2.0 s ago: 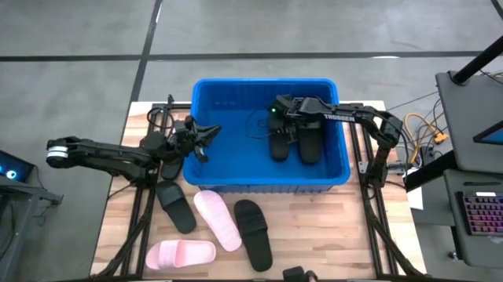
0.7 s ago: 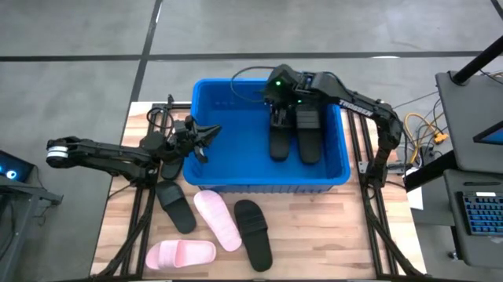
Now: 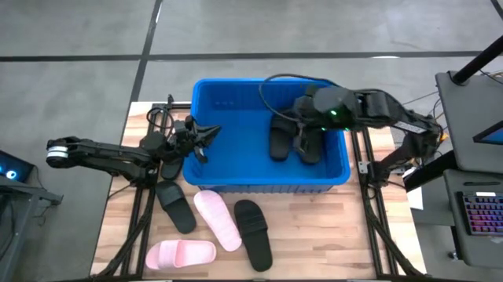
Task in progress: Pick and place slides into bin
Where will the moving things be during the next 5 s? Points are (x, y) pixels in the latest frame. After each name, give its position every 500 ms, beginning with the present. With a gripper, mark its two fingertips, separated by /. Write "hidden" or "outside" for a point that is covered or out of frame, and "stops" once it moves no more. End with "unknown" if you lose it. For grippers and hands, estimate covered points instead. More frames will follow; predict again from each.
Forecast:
robot's left gripper: (220, 126)/(220, 127) (220, 126)/(220, 127) (221, 127)/(221, 127) (227, 131)/(227, 131) (230, 133)/(230, 133) stops
robot's right gripper: (279, 125)/(282, 114) (291, 153)/(294, 141) (285, 191)/(287, 178) (271, 216)/(271, 203) (266, 227)/(266, 213) (265, 236)/(265, 223) (261, 236)/(260, 224) (256, 235)/(253, 225) (253, 226)/(252, 216) stops

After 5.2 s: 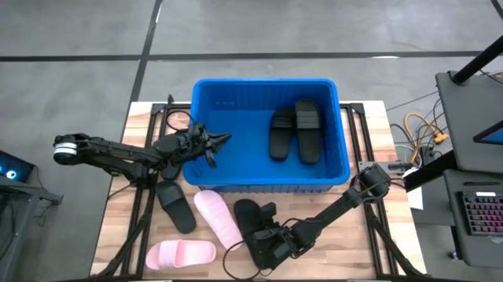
large black slide: (252, 233) (253, 233) (253, 232) (253, 235) (253, 236) (254, 236) (255, 231) (258, 218) (262, 201) (271, 177) (274, 149)
robot's right gripper: (253, 223)/(253, 217) (253, 221)/(253, 219) (253, 220)/(253, 219) (253, 220)/(253, 219) (253, 220)/(253, 219) (254, 219)/(254, 218) (259, 209)/(259, 208) (263, 199)/(264, 198) (273, 183)/(274, 182) (283, 158)/(284, 157) (286, 129)/(287, 128)

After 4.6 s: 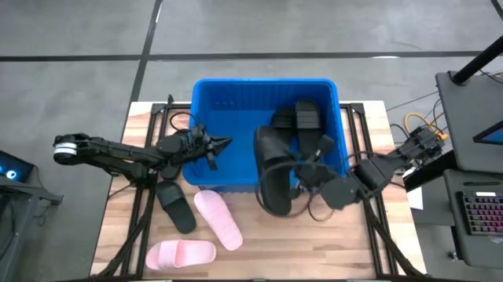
large black slide: (273, 171) (274, 141) (277, 132) (280, 124) (282, 122) (282, 127) stops
robot's left gripper: (232, 139)/(232, 139) (227, 138)/(227, 138) (210, 132)/(211, 132) (200, 133)/(200, 134) (192, 132)/(192, 132) stops
robot's right gripper: (285, 150)/(285, 148) (283, 125)/(283, 124) (287, 108)/(288, 107) (287, 103)/(288, 102) (290, 104)/(291, 103) (285, 110)/(285, 109) (282, 112)/(282, 111) stops

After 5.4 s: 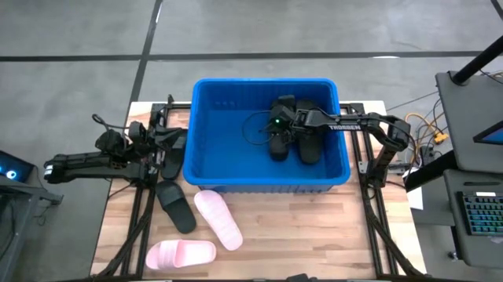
robot's right gripper: (281, 115)/(280, 113) (280, 121)/(281, 114) (280, 121)/(281, 113) (282, 124)/(282, 116) (282, 123)/(283, 115) (274, 120)/(276, 112) (244, 114)/(247, 105) (254, 103)/(256, 92) (309, 104)/(310, 95) (344, 115)/(344, 105) (346, 121)/(346, 112)

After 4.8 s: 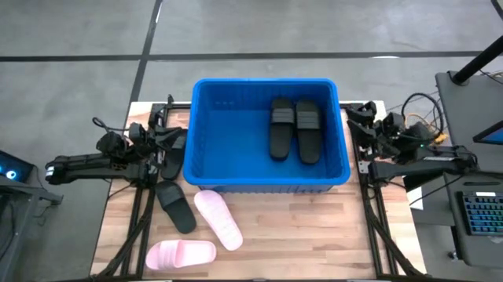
robot's left gripper: (189, 131)/(189, 132) (189, 131)/(189, 132) (188, 128)/(187, 133) (190, 154)/(181, 160) (214, 162)/(206, 166) (237, 170)/(231, 174) (231, 205)/(233, 208) (201, 239)/(211, 242) (175, 247)/(186, 251) (176, 250)/(187, 253) (169, 253)/(179, 256)

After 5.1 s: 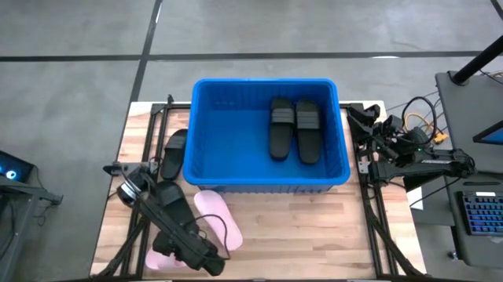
pink slide: (180, 254) (180, 254) (180, 255) (178, 254) (191, 243) (205, 231) (220, 221) (237, 219) (245, 189) (240, 147) (237, 113)
black slide: (175, 206) (175, 206) (175, 206) (175, 206) (179, 203) (183, 199) (186, 195) stops
robot's left gripper: (167, 252)/(177, 255) (165, 253)/(174, 256) (161, 253)/(171, 257) (164, 254)/(167, 255) (180, 241)/(180, 241) (196, 218)/(196, 218) (217, 203)/(217, 203) (238, 200)/(238, 200) (247, 163)/(247, 163) (244, 109)/(244, 109) (232, 95)/(232, 95)
robot's right gripper: (346, 115)/(348, 108) (347, 115)/(349, 107) (347, 115)/(349, 107) (347, 115)/(349, 107) (348, 114)/(350, 107) (362, 106)/(366, 97) (360, 105)/(364, 97) (360, 105)/(364, 97) (360, 105)/(364, 97) (363, 96)/(367, 90) (368, 92)/(373, 87)

